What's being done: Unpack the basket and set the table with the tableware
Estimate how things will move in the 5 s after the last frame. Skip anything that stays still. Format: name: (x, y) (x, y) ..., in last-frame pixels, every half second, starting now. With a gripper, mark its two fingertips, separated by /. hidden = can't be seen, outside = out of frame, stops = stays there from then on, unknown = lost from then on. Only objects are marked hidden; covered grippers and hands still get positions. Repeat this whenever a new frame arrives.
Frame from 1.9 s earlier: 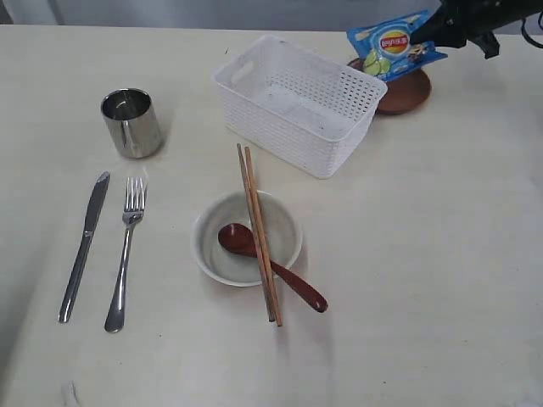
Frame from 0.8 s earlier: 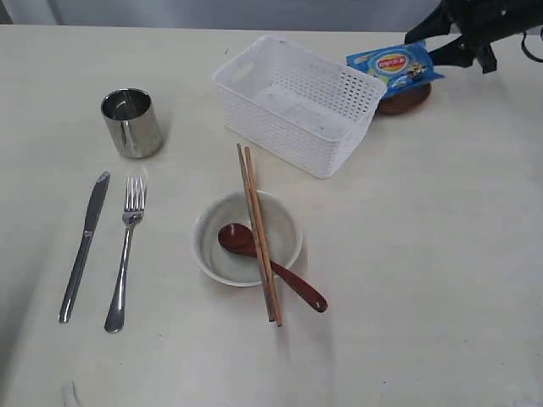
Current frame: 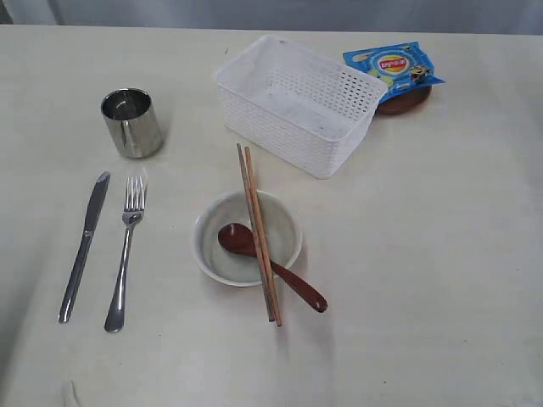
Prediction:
white plastic basket: (298, 105) (298, 105) (298, 105) (298, 105) (298, 105) (298, 105) (298, 105) (291, 97) (294, 54) (421, 2) (512, 41)
robot's right gripper: outside outside outside (347, 13)/(347, 13) outside (312, 41)/(339, 25) (312, 49)/(336, 38) (315, 79)/(325, 74) (324, 44)/(324, 43) outside outside

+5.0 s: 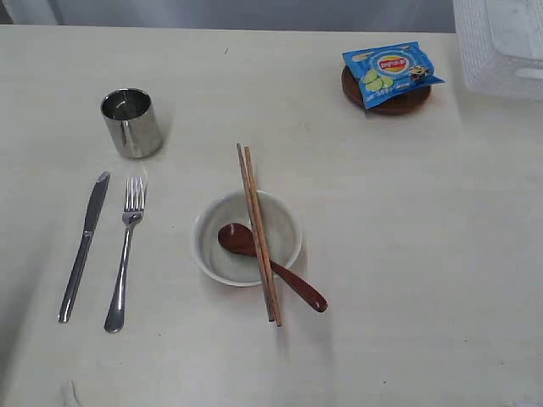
blue chip bag: (391, 73) (391, 73) (367, 73) (313, 78) (259, 84) (249, 85) stops
brown wooden plate: (387, 85) (387, 85) (364, 85) (312, 91) (261, 97) (250, 98) stops
white plastic basket: (512, 41) (502, 71) (463, 70) (410, 73) (357, 76) (363, 86) (384, 98) (379, 99) stops
robot's right gripper: outside (541, 68)/outside (486, 62)/(487, 62) (389, 59)/(390, 59) (370, 64)/(371, 64) (409, 74)/(411, 74) (417, 98)/(418, 98) (408, 100)/(409, 100) (396, 113)/(420, 113) outside outside

